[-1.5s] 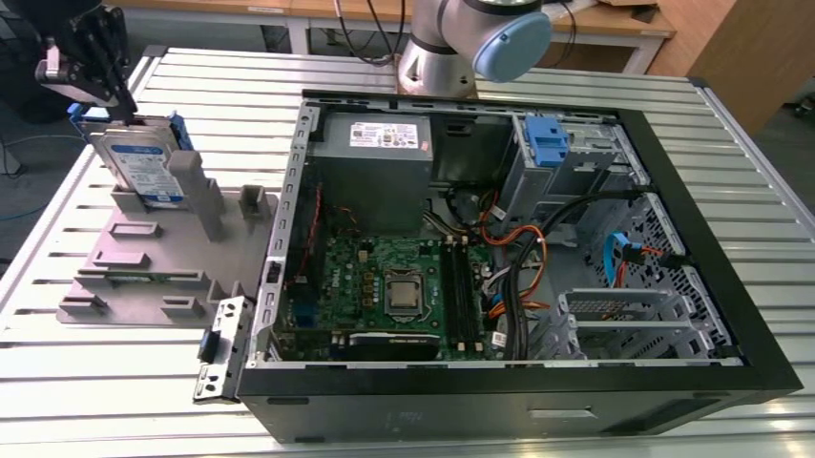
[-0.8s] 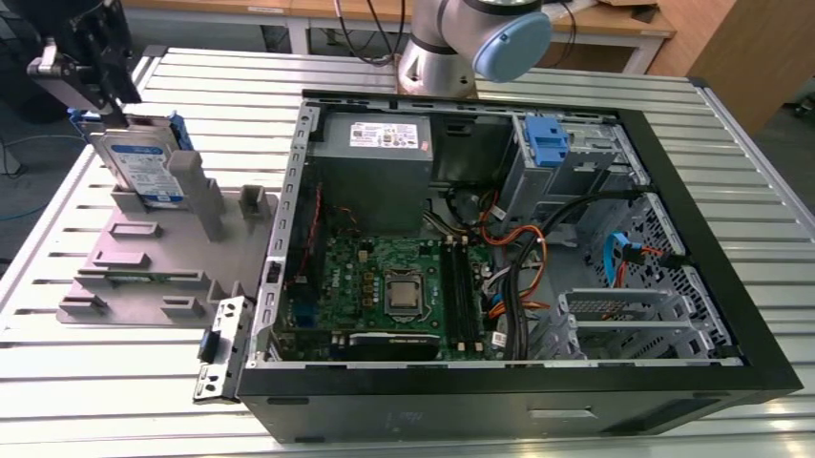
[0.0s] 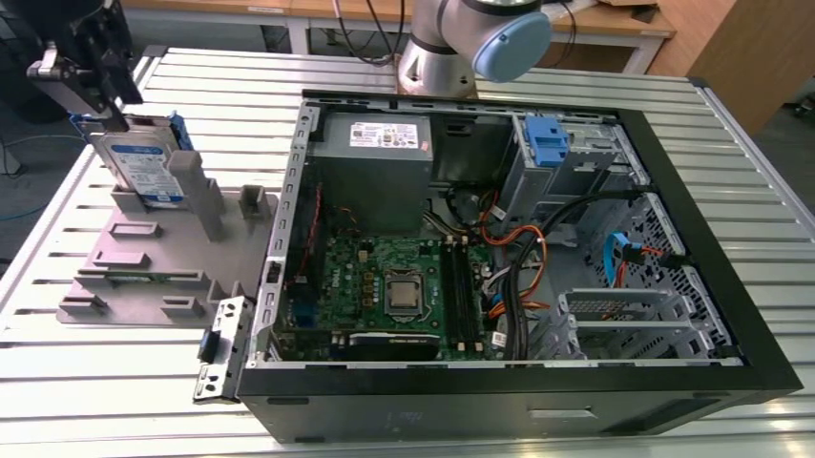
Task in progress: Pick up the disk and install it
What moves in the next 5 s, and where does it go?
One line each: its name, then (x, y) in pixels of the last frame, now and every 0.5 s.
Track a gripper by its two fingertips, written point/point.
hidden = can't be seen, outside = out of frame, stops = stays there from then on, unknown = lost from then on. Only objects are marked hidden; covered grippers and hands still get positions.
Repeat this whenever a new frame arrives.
gripper: (136, 106)/(123, 131) (137, 109)/(124, 134) (140, 115)/(127, 140) (142, 120)/(130, 146) stops

